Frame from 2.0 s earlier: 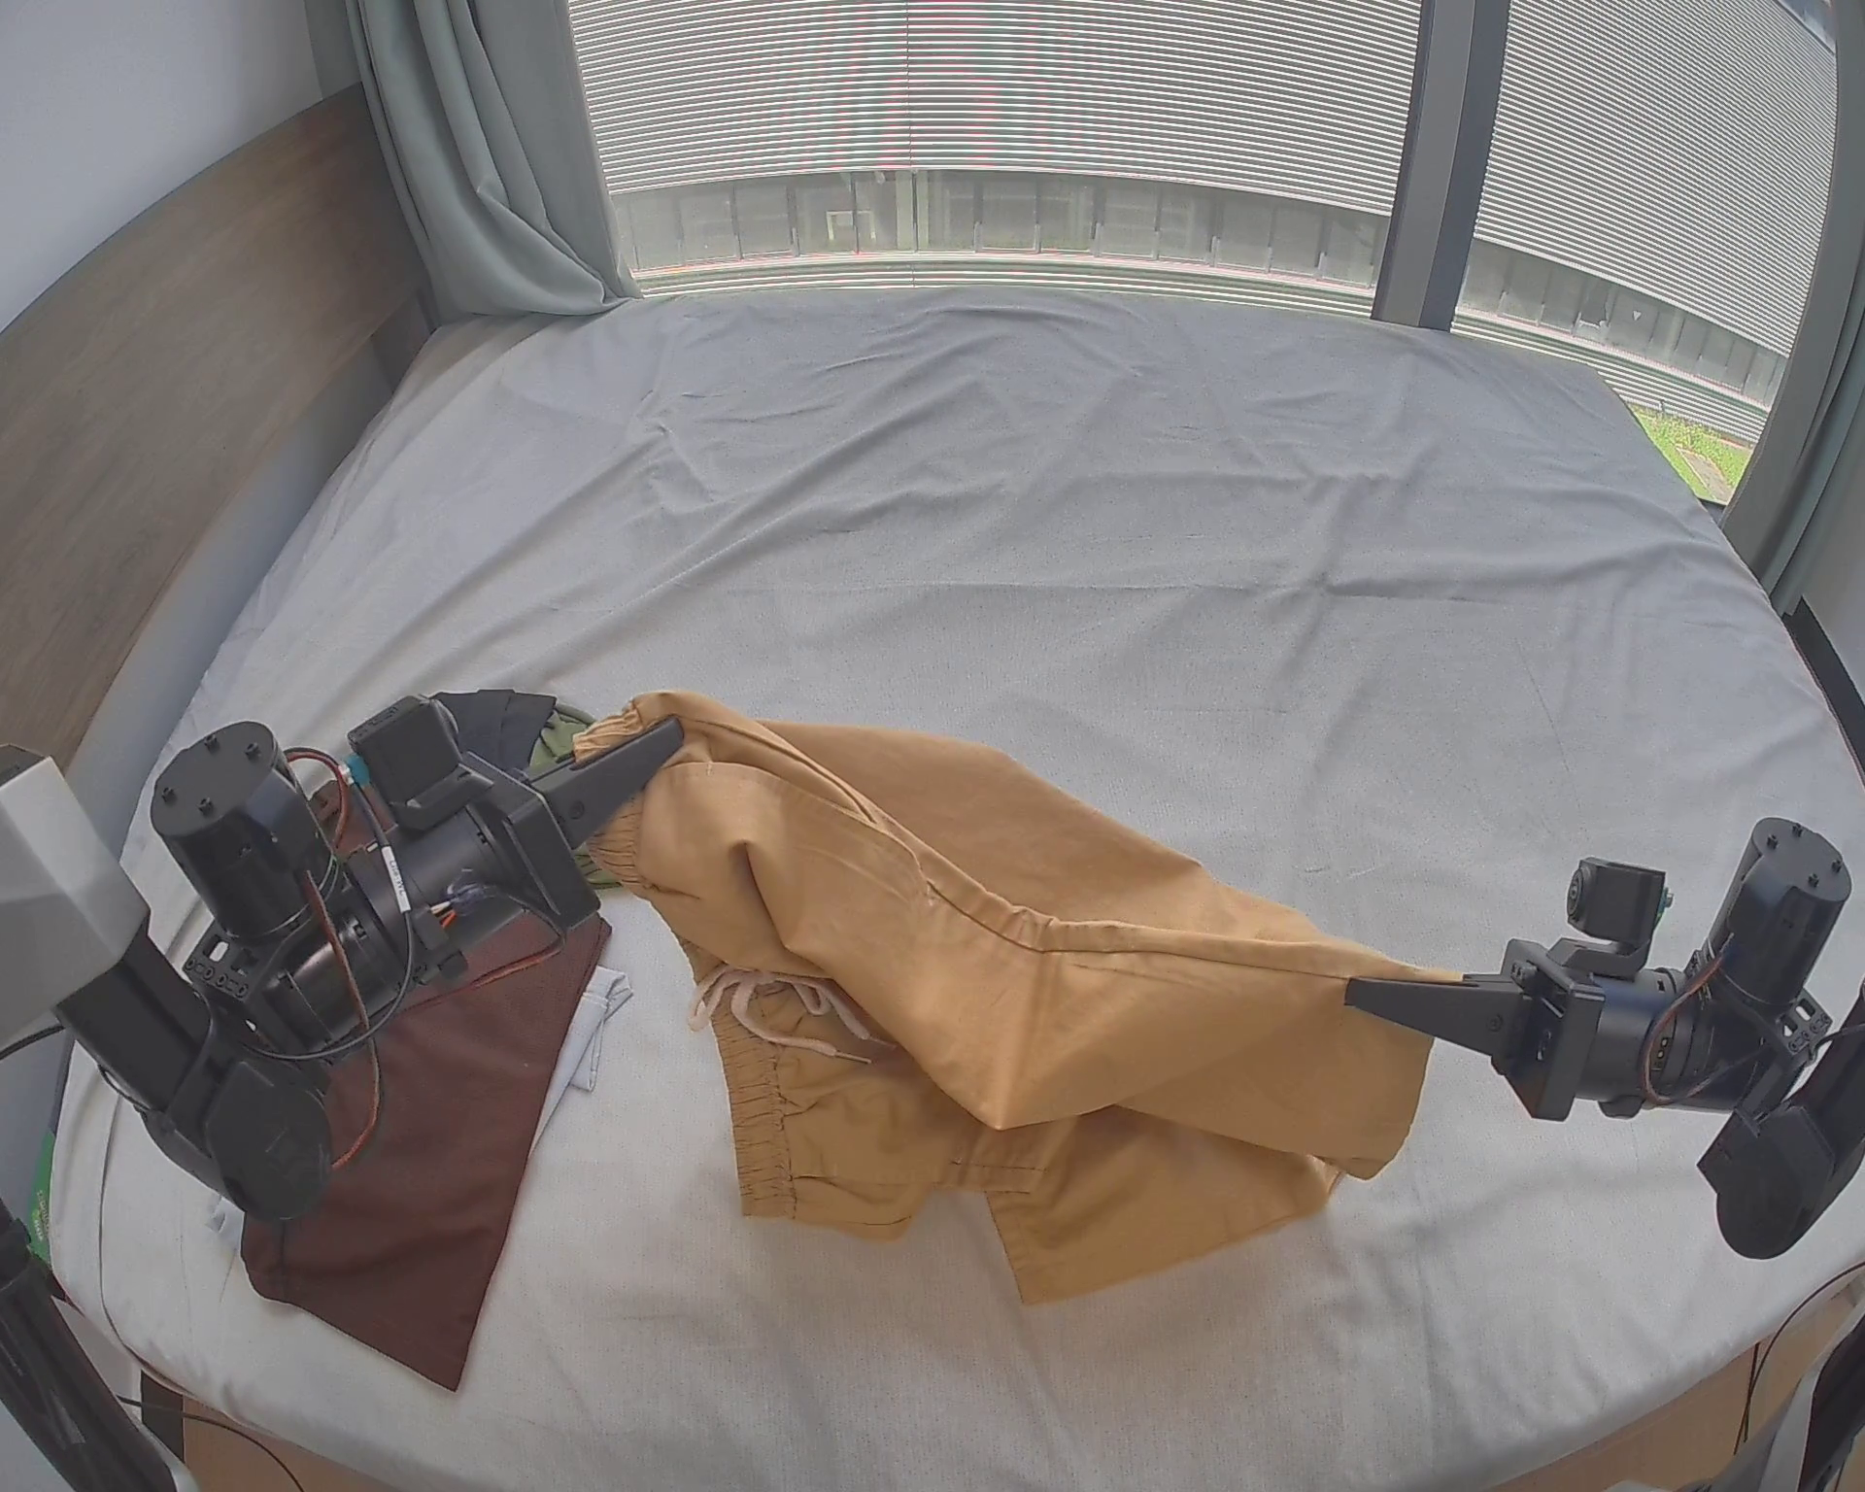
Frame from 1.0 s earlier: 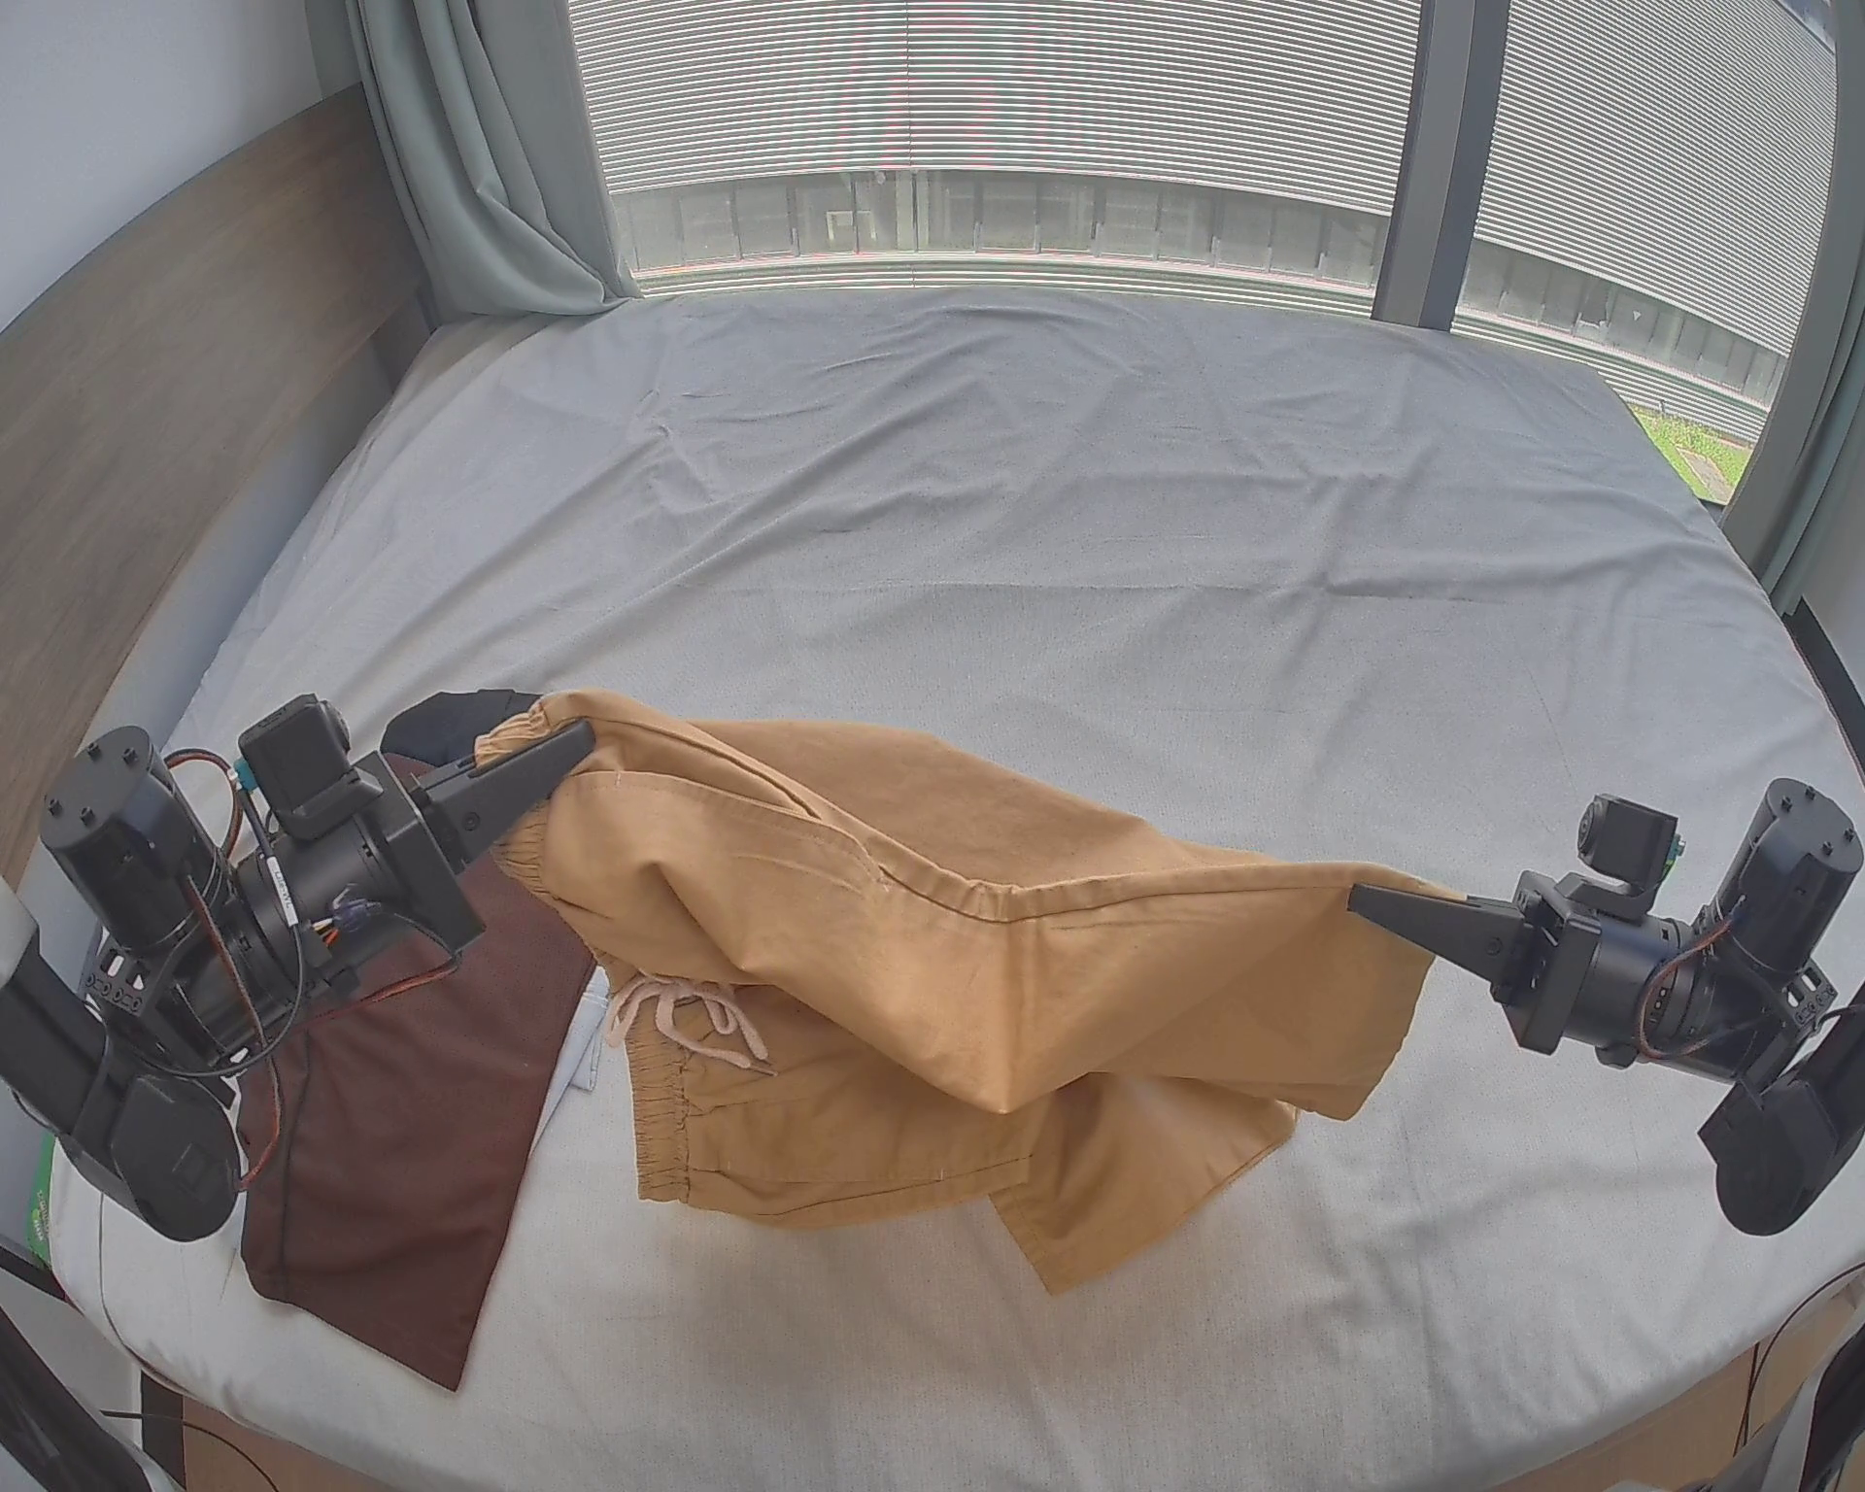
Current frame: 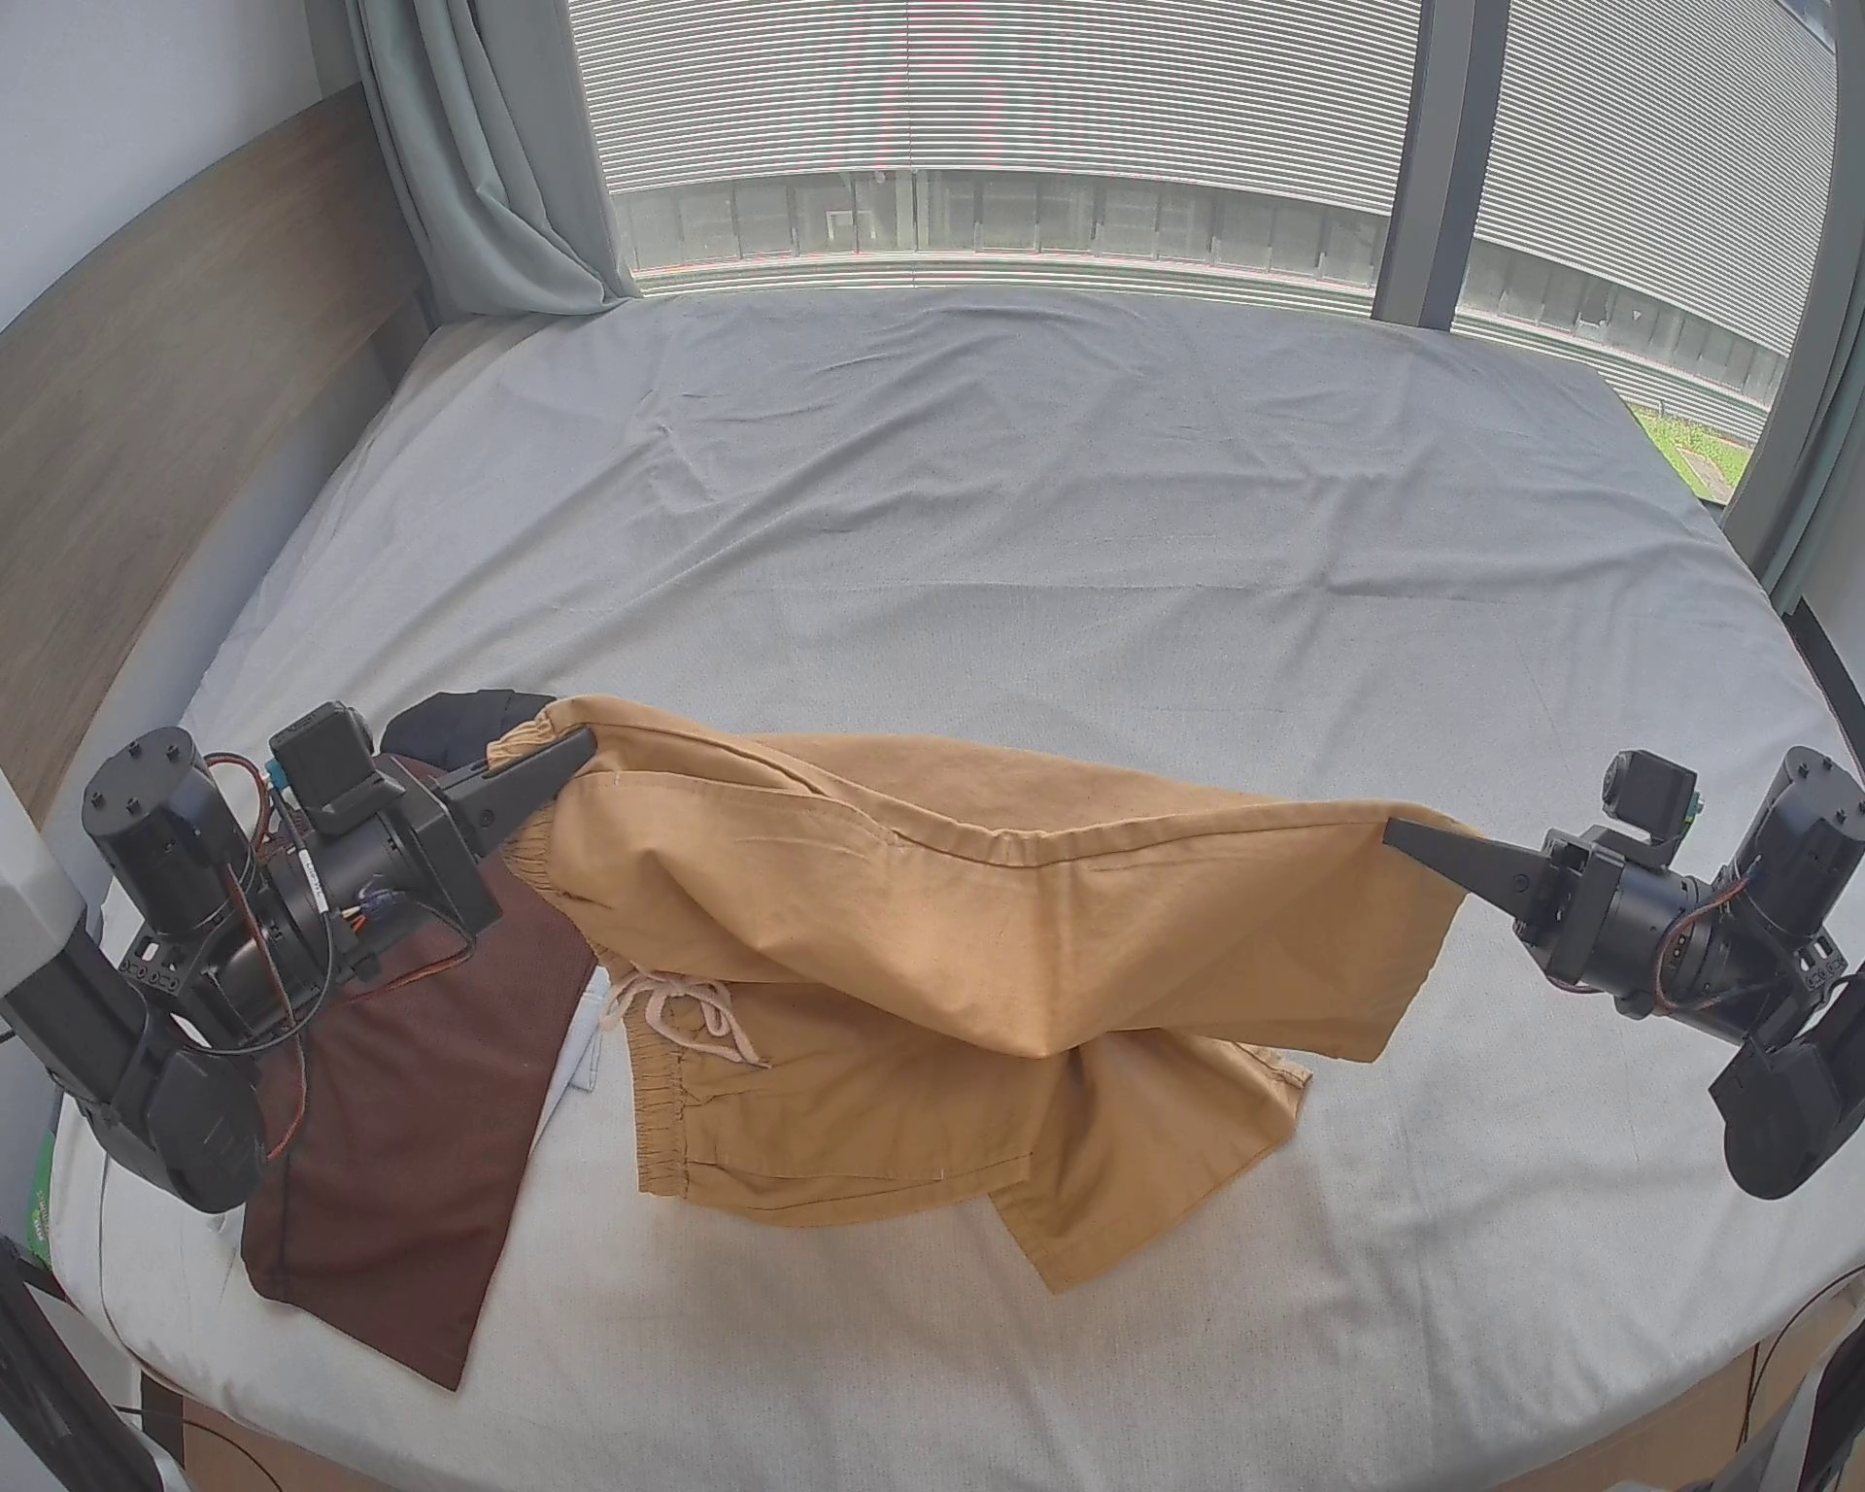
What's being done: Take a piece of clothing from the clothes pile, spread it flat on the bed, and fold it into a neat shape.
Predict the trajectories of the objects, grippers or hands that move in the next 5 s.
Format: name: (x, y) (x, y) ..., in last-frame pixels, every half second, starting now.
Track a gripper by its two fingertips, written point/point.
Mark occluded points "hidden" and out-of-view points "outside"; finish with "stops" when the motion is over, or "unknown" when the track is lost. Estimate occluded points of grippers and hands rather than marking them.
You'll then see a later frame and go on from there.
tan drawstring shorts: (956, 962) (961, 953) (968, 941) (970, 930) (973, 932) (973, 932) (971, 927) (966, 914) (963, 906) stops
robot's left gripper: (585, 742)/(589, 744) (577, 734)/(582, 736) (568, 728)/(572, 730) (566, 734)/(570, 735) (551, 732)/(555, 733) (549, 731)/(553, 732) (544, 721)/(549, 722) (556, 695)/(561, 696) (586, 684)/(591, 684) (610, 687)/(614, 686) (624, 685)/(629, 683)
robot's right gripper: (1391, 826)/(1391, 825) (1409, 775)/(1410, 775) (1429, 748)/(1430, 748) (1443, 737)/(1443, 736) (1454, 729)/(1454, 729) (1456, 727)/(1457, 727) (1453, 729)/(1453, 729) (1428, 666)/(1430, 667) (1381, 647)/(1383, 648) (1347, 639)/(1349, 639) (1313, 603)/(1315, 604)

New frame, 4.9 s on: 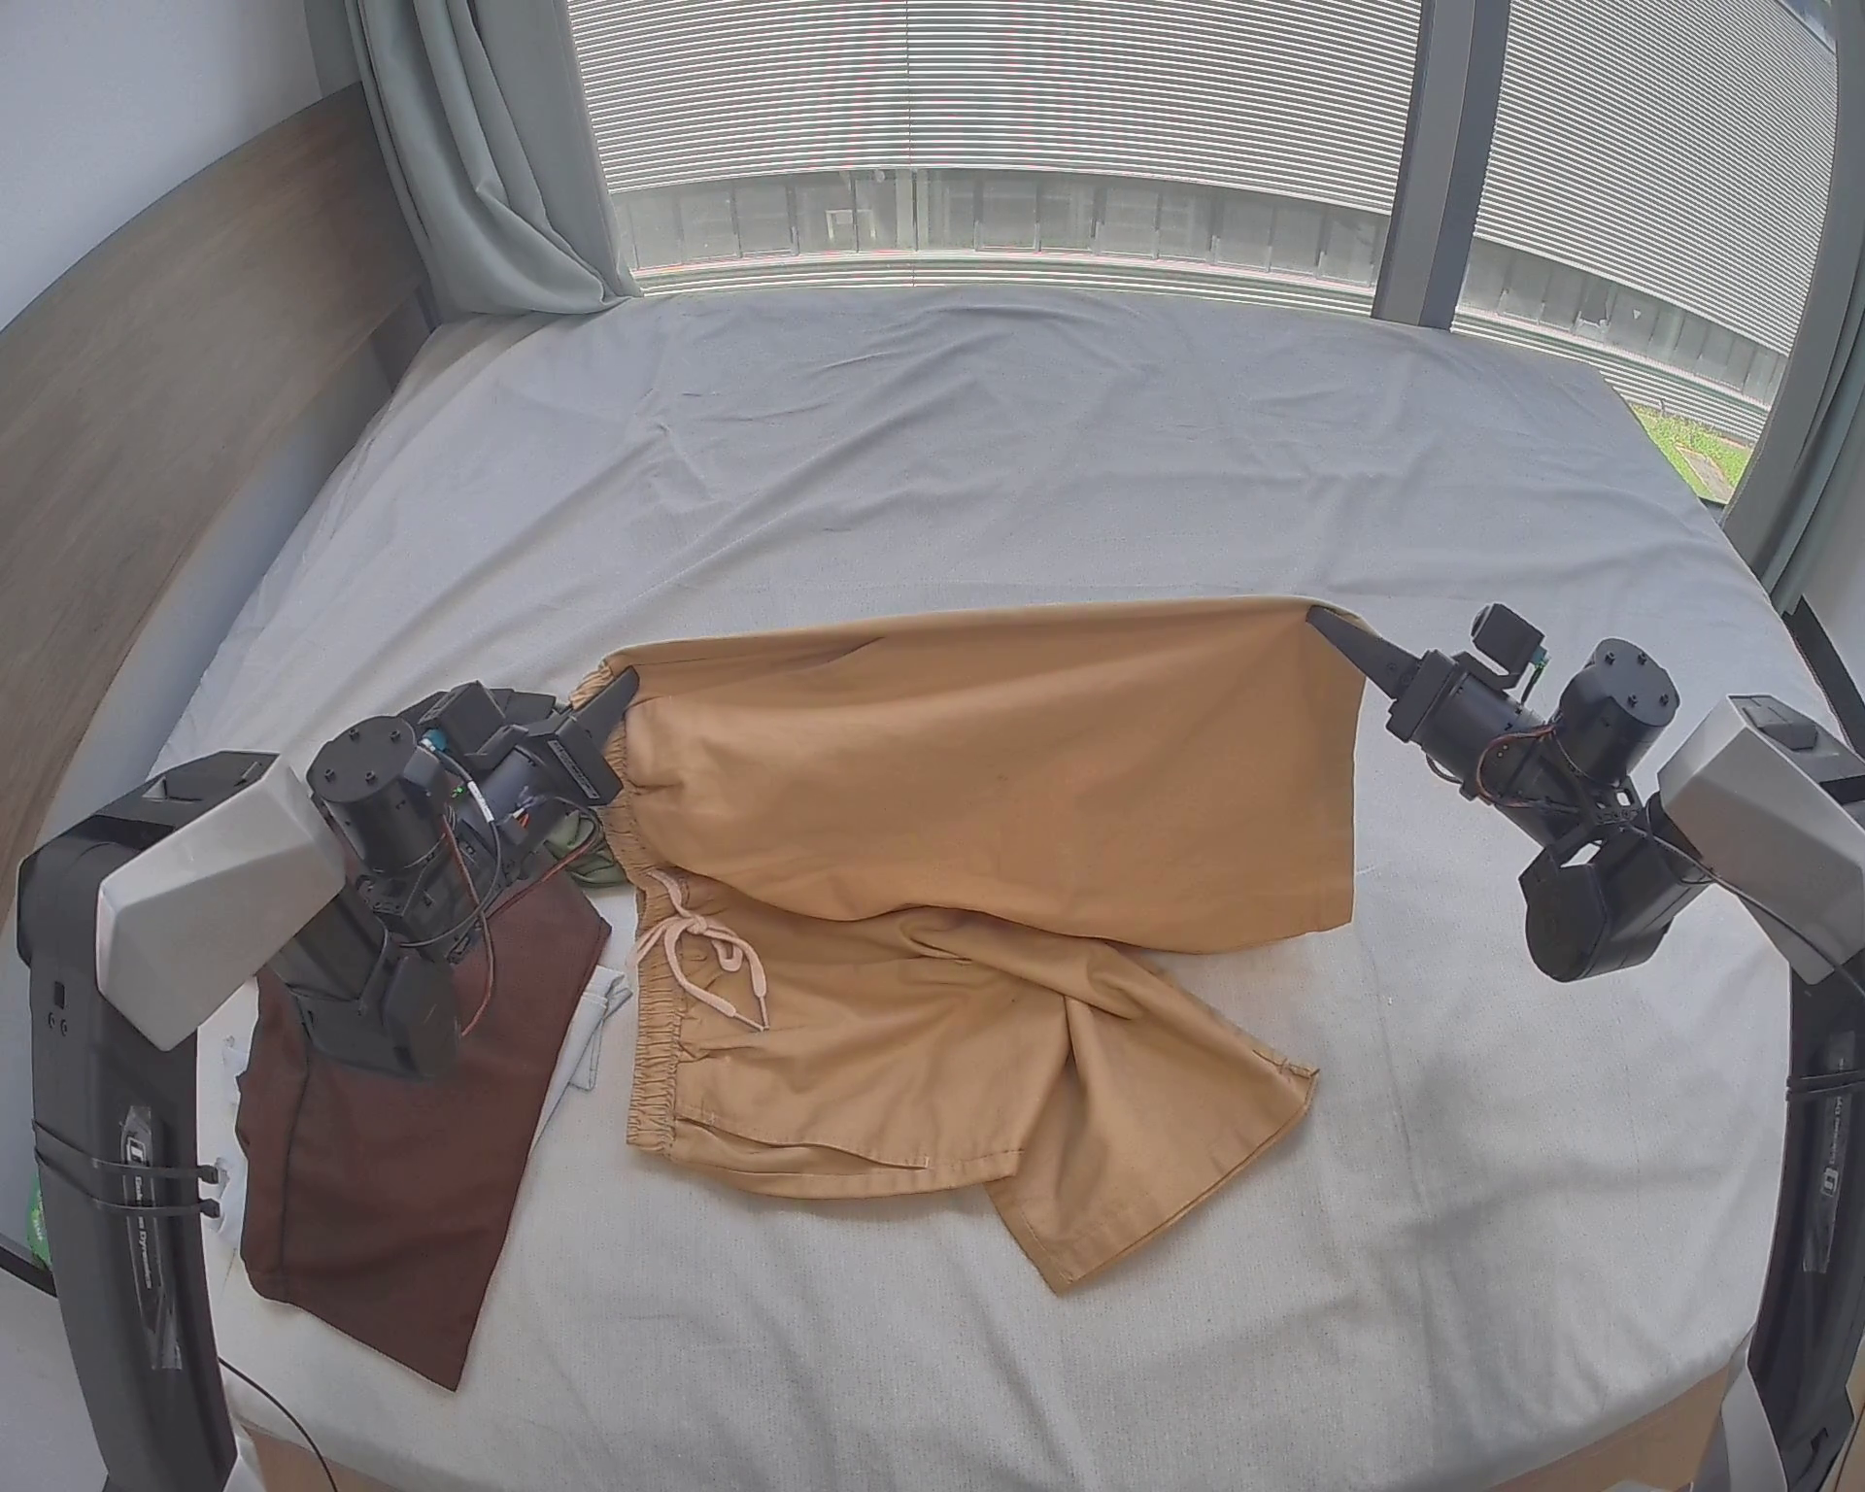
tan drawstring shorts: (965, 898) (962, 900) (957, 906) (950, 939) stops
robot's left gripper: (620, 682)/(625, 681) (638, 690)/(643, 689) (626, 694)/(665, 675) (606, 737)/(668, 691) (558, 762)/(616, 721) (450, 786)/(494, 794) (466, 831)/(515, 886) (516, 889)/(575, 951) (523, 930)/(582, 980) (527, 942)/(587, 991) (531, 949)/(591, 996)
robot's right gripper: (1323, 608)/(1324, 609) (1286, 617)/(1288, 617) (1272, 602)/(1298, 608) (1250, 665)/(1287, 673) (1248, 755)/(1284, 754) (1370, 863)/(1360, 821) (1403, 876)/(1388, 828) (1385, 880)/(1390, 852) (1345, 924)/(1365, 913) (1316, 973)/(1351, 978) (1308, 1036)/(1345, 1054)

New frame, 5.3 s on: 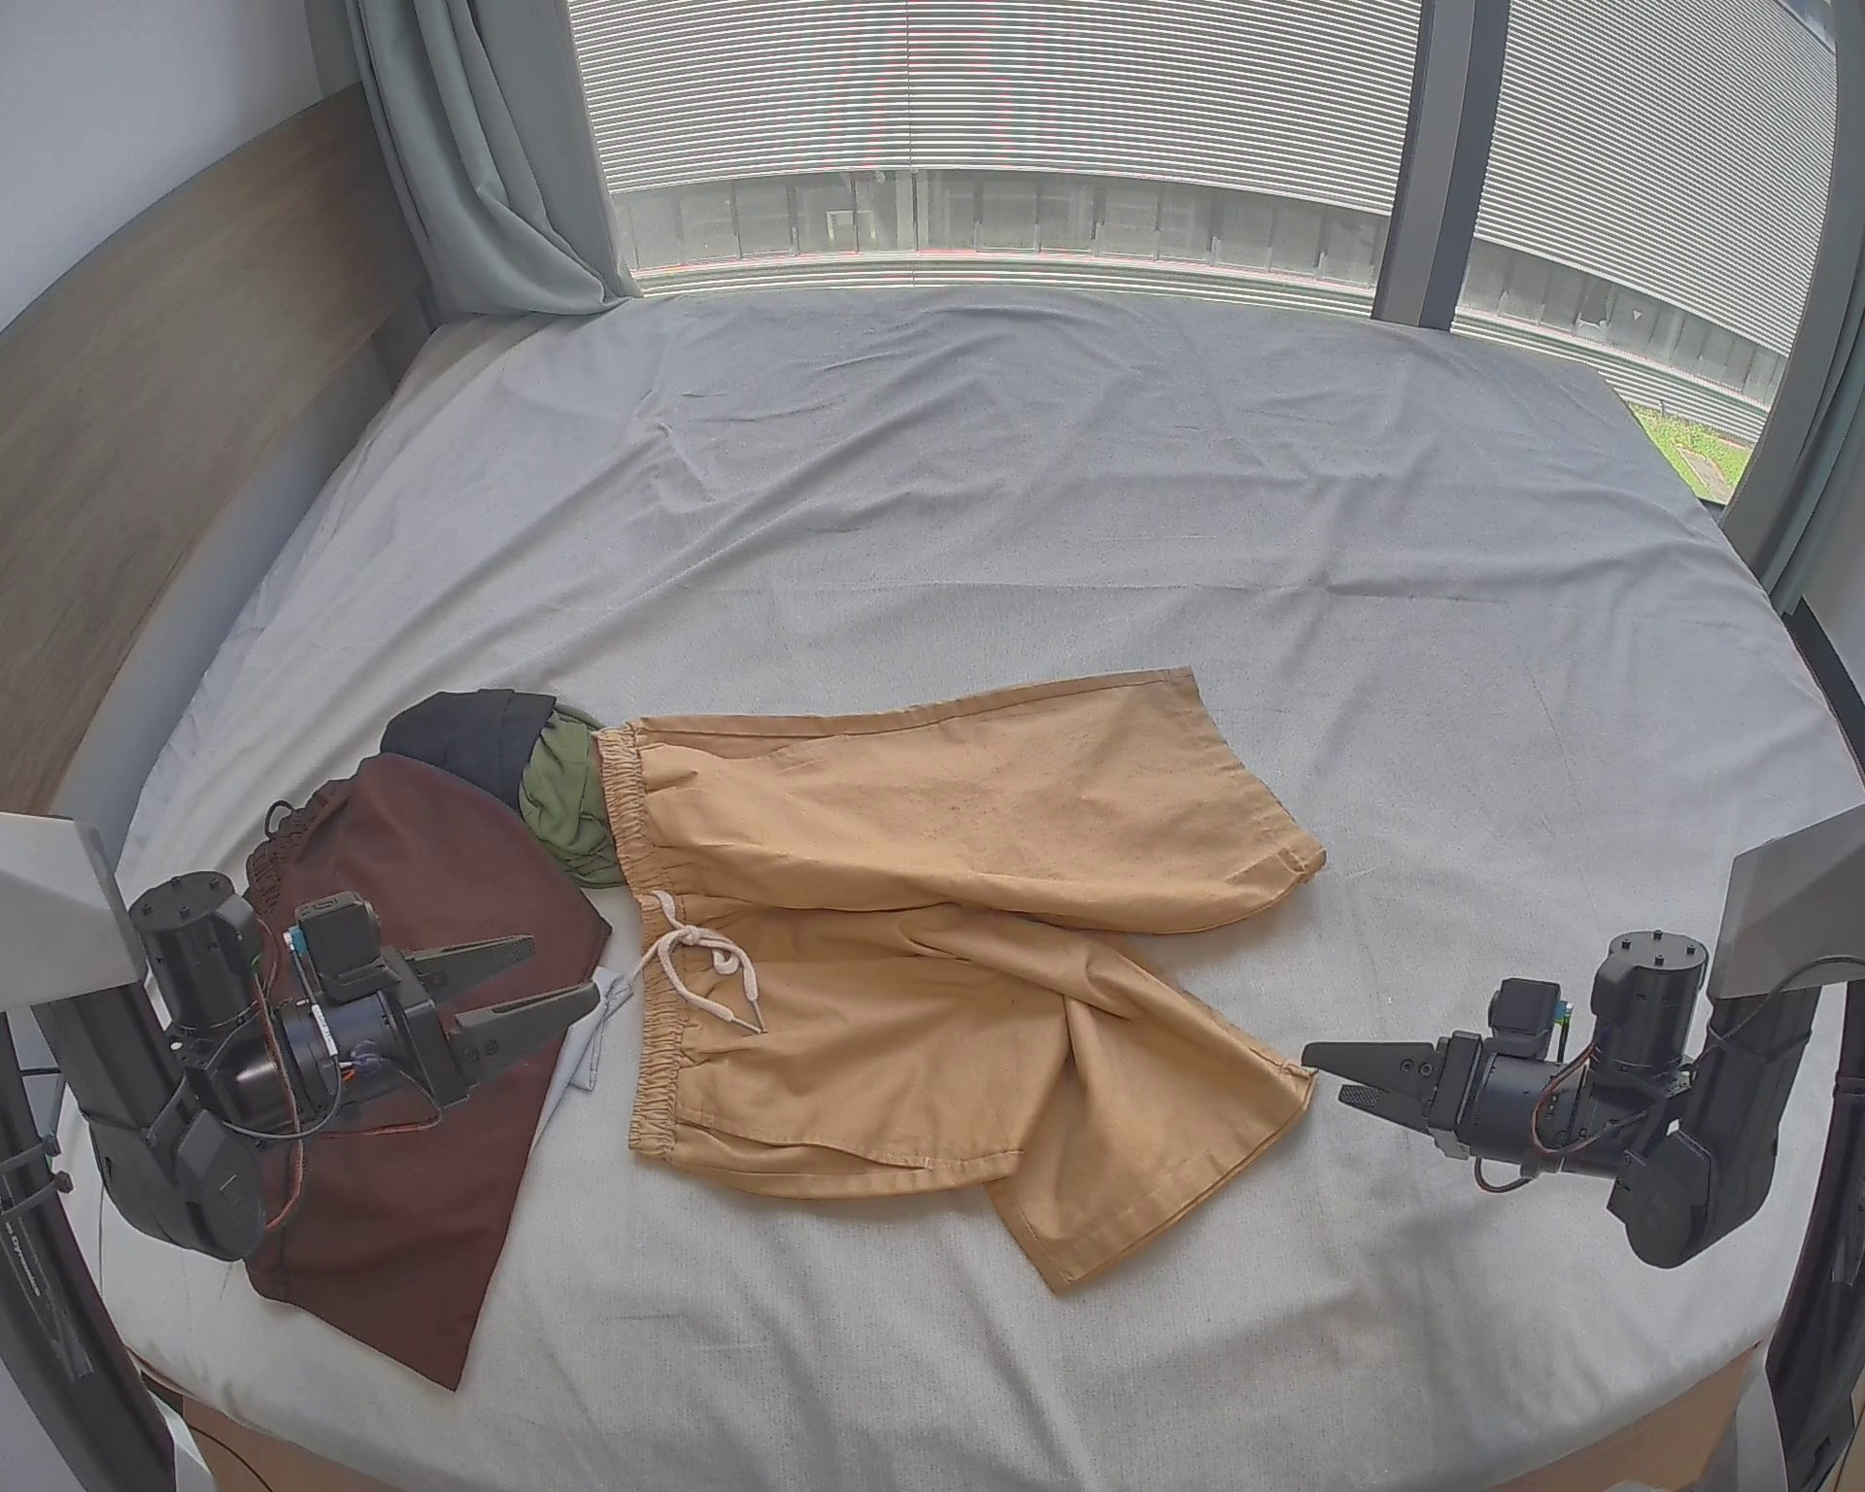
robot's right gripper: (1308, 1049)/(1344, 1086) (1300, 1056)/(1339, 1102) (1284, 1039)/(1319, 1096) (1273, 1034)/(1306, 1085) (1288, 1045)/(1290, 1048) (1313, 943)/(1315, 946) (1310, 889)/(1312, 892) (1300, 882)/(1305, 889) (1275, 919)/(1329, 949) (1278, 1038)/(1335, 1039) (1268, 1084)/(1325, 1080)

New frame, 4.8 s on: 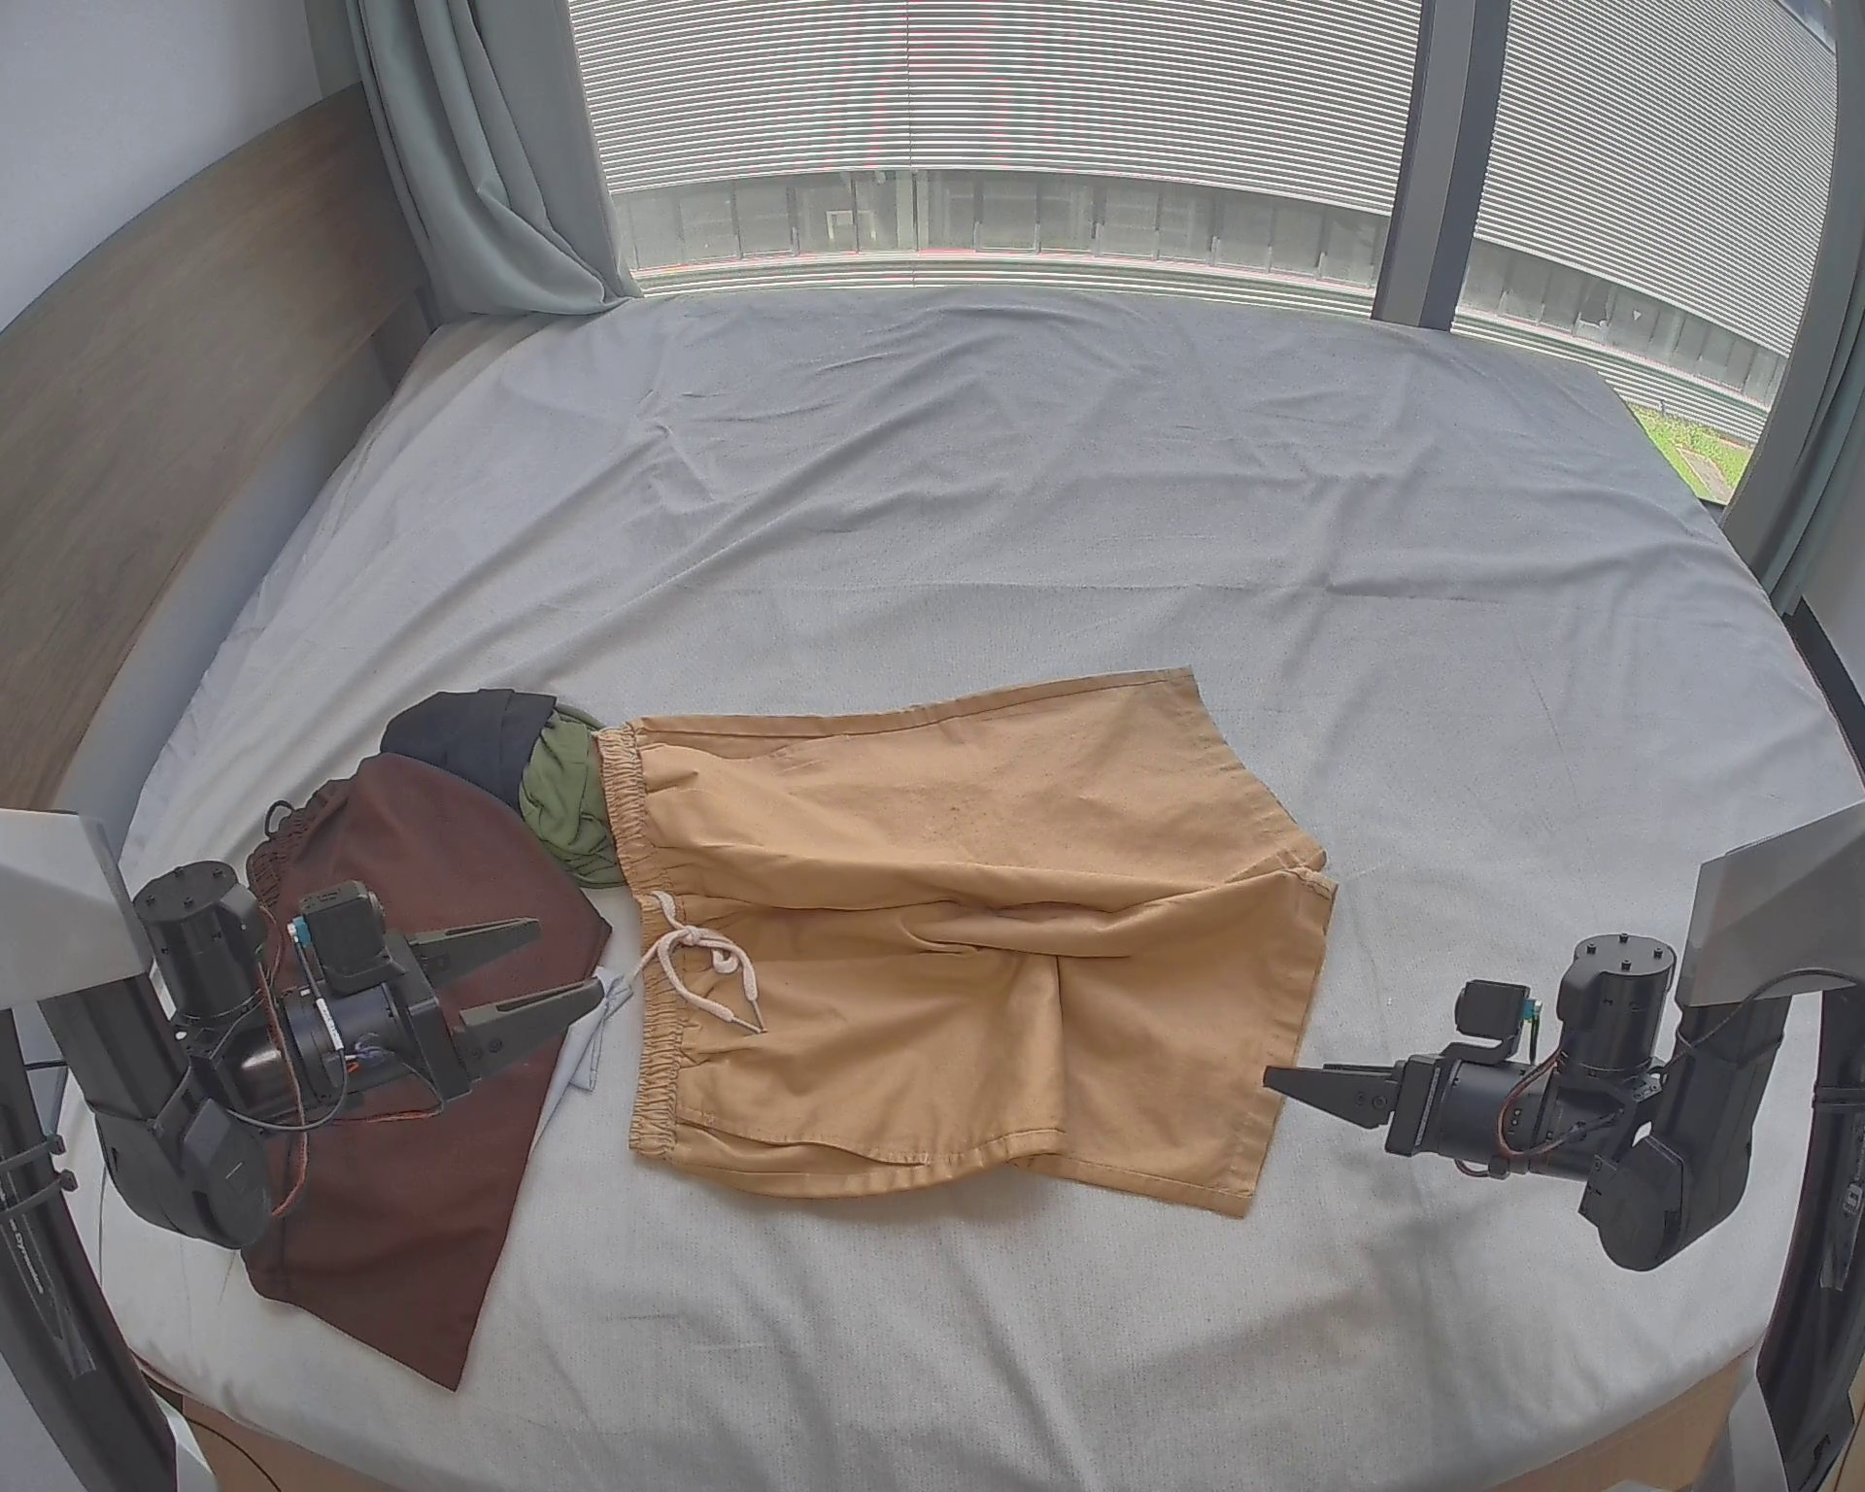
robot's left gripper: (536, 930)/(595, 990) (536, 928)/(595, 987) (538, 935)/(597, 994) (538, 935)/(595, 994) (537, 935)/(595, 993) (538, 938)/(596, 996) (548, 947)/(606, 1002) (582, 1004)/(638, 1053) (603, 1071)/(659, 1111) (614, 1107)/(670, 1142) (637, 1131)/(698, 1145)
robot's right gripper: (1270, 1070)/(1326, 1066) (1256, 1120)/(1314, 1114) (1231, 1175)/(1293, 1164) (1206, 1180)/(1271, 1176) (1172, 1175)/(1234, 1181) (1209, 1183)/(1212, 1183) (1265, 1181)/(1269, 1181) stops

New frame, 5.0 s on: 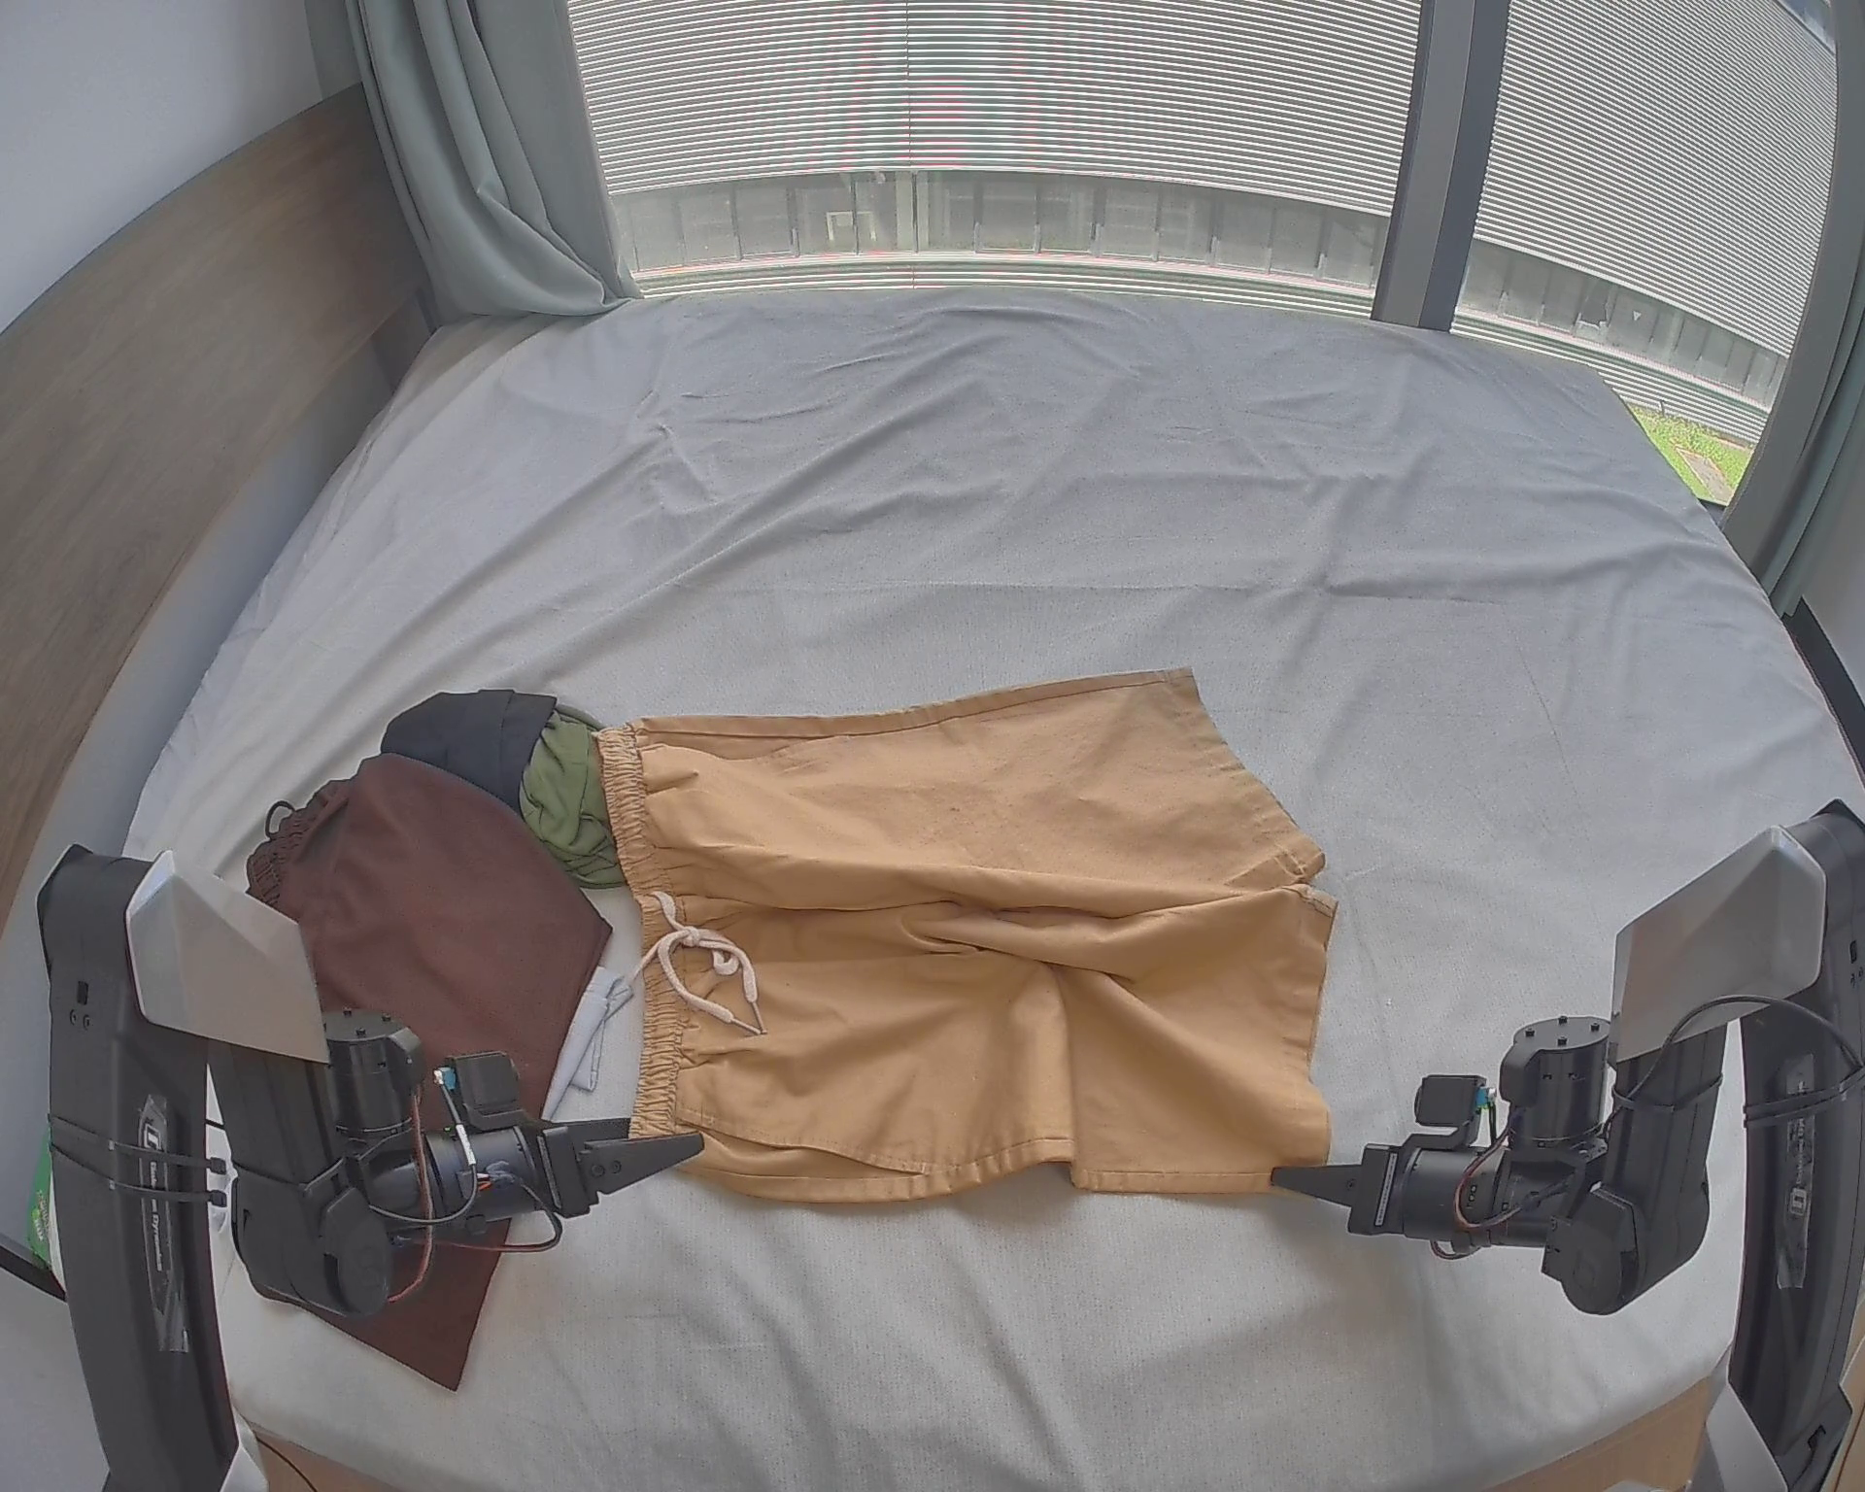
tan drawstring shorts: (976, 938) (976, 938) (976, 941) (976, 958) (976, 979) (976, 996) (976, 1005) stops
robot's left gripper: (637, 1131)/(698, 1145) (657, 1135)/(711, 1147) (675, 1156)/(680, 1157) (654, 1175)/(659, 1176) (632, 1186)/(636, 1187) (619, 1222)/(623, 1224) (611, 1219)/(623, 1226) (592, 1188)/(647, 1231) (599, 1192)/(649, 1227) (624, 1214)/(628, 1218) (624, 1214)/(628, 1217)
robot's right gripper: (1276, 1172)/(1280, 1172) (1277, 1170)/(1280, 1170) (1287, 1170)/(1291, 1170) (1326, 1180)/(1330, 1180) (1338, 1214)/(1342, 1213) (1352, 1250)/(1356, 1248) (1347, 1254)/(1368, 1247) (1319, 1254)/(1391, 1229) (1318, 1254)/(1389, 1229) (1308, 1264)/(1373, 1237) (1294, 1287)/(1357, 1256)

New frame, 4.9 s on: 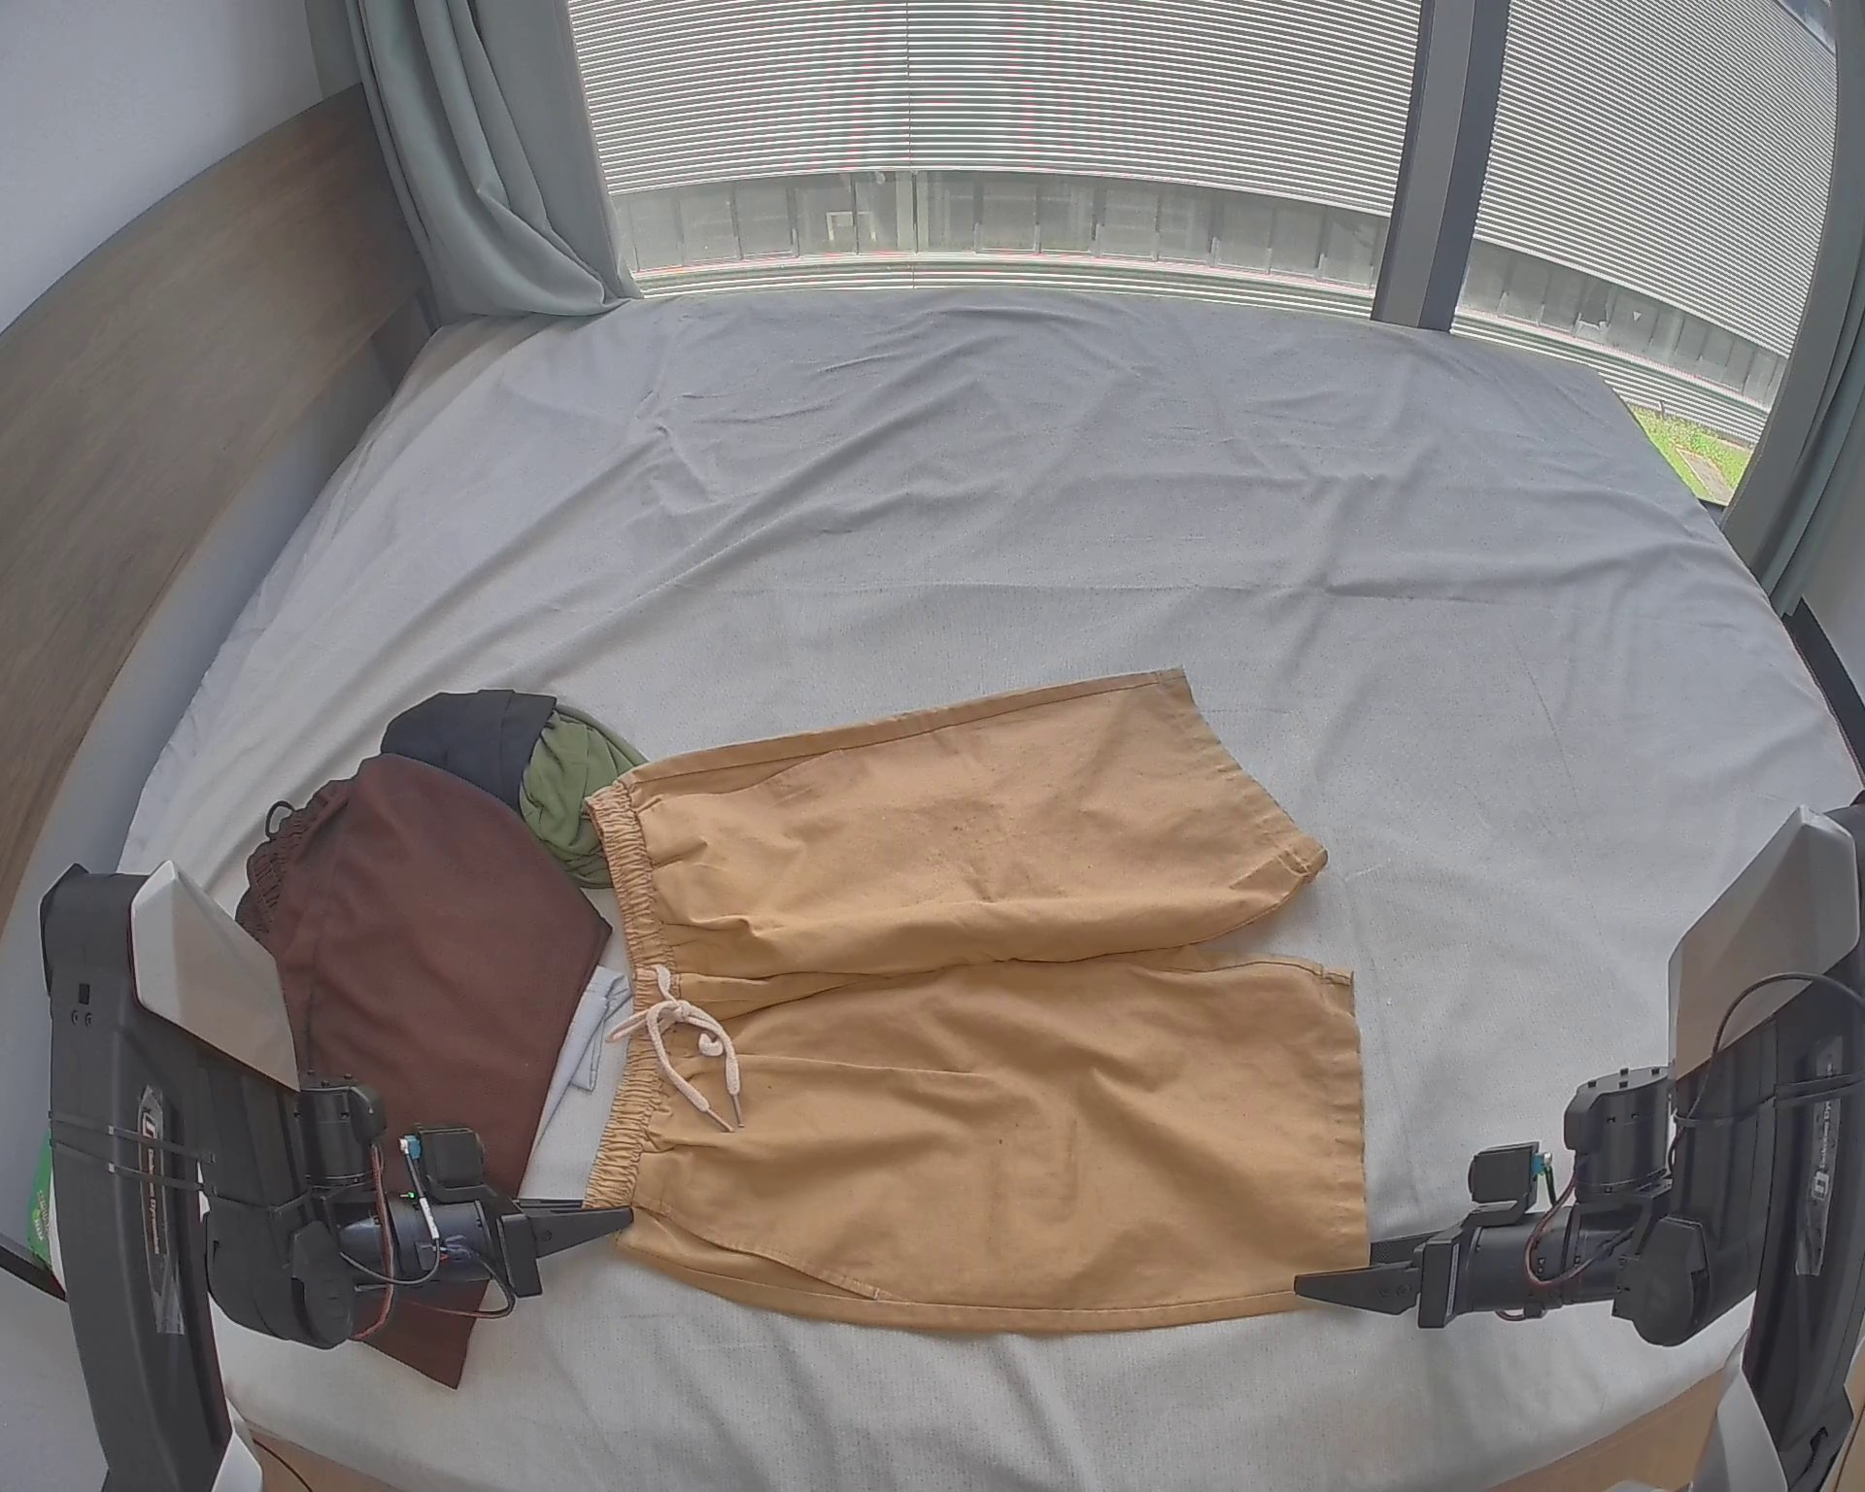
tan drawstring shorts: (976, 1011) (976, 1011) (976, 1014) (976, 1029) (976, 1041) (976, 1041) (976, 1020) (976, 1000) (976, 974) (976, 945) (976, 932)
robot's left gripper: (624, 1214)/(628, 1218) (623, 1212)/(628, 1216) (626, 1222)/(630, 1225) (619, 1248)/(623, 1252) (603, 1295)/(607, 1299) (611, 1243)/(615, 1247) (618, 1164)/(621, 1168) (612, 1102)/(614, 1105) (607, 1069)/(610, 1071) (598, 1044)/(602, 1045) (590, 1029)/(593, 1030)
robot's right gripper: (1299, 1280)/(1362, 1251) (1312, 1276)/(1332, 1266) (1321, 1272)/(1325, 1270) (1336, 1285)/(1340, 1282) (1346, 1285)/(1349, 1282) (1346, 1250)/(1349, 1247) (1355, 1145)/(1357, 1143) (1368, 1089)/(1370, 1086) (1392, 1038)/(1394, 1035) (1408, 988)/(1409, 985) (1408, 958)/(1411, 955)

